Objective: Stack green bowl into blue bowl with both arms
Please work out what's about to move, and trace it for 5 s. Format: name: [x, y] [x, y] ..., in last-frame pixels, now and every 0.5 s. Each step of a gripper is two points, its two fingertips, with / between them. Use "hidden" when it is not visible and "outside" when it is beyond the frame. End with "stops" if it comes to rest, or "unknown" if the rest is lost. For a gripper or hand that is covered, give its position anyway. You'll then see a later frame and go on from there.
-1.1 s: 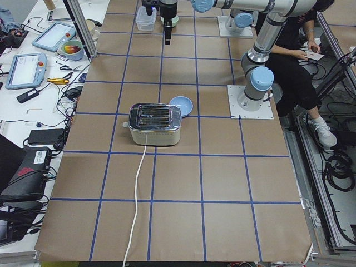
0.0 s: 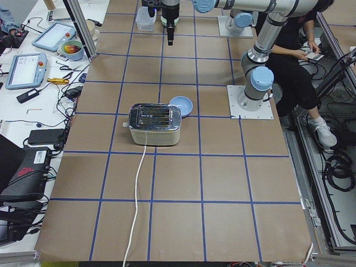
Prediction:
blue bowl: [181, 106] [181, 106] [181, 106] [181, 106] [181, 106] [176, 89] [170, 65] [166, 51] stops
right gripper: [170, 46]/[170, 43] [174, 62]/[174, 59] [177, 75]/[177, 72] [179, 86]/[179, 83] [181, 97]/[181, 94] [177, 83]/[177, 80] [170, 58]/[170, 56] [164, 44]/[164, 42] [158, 43]/[158, 41] [155, 42]/[155, 40] [160, 43]/[160, 41]

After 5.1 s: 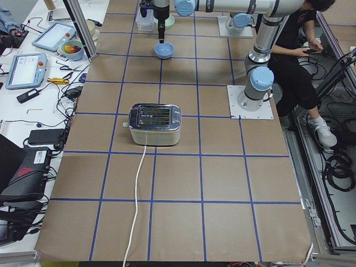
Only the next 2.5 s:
green bowl: [166, 21] [165, 34] [165, 44] [164, 47] stops
left gripper: [165, 17]/[165, 16] [167, 30]/[166, 28] [166, 39]/[165, 37] [163, 37]/[162, 35] [163, 31]/[162, 29] [165, 22]/[165, 20]
right gripper: [161, 43]/[161, 41] [166, 39]/[166, 37] [170, 36]/[170, 34] [169, 37]/[169, 35] stops

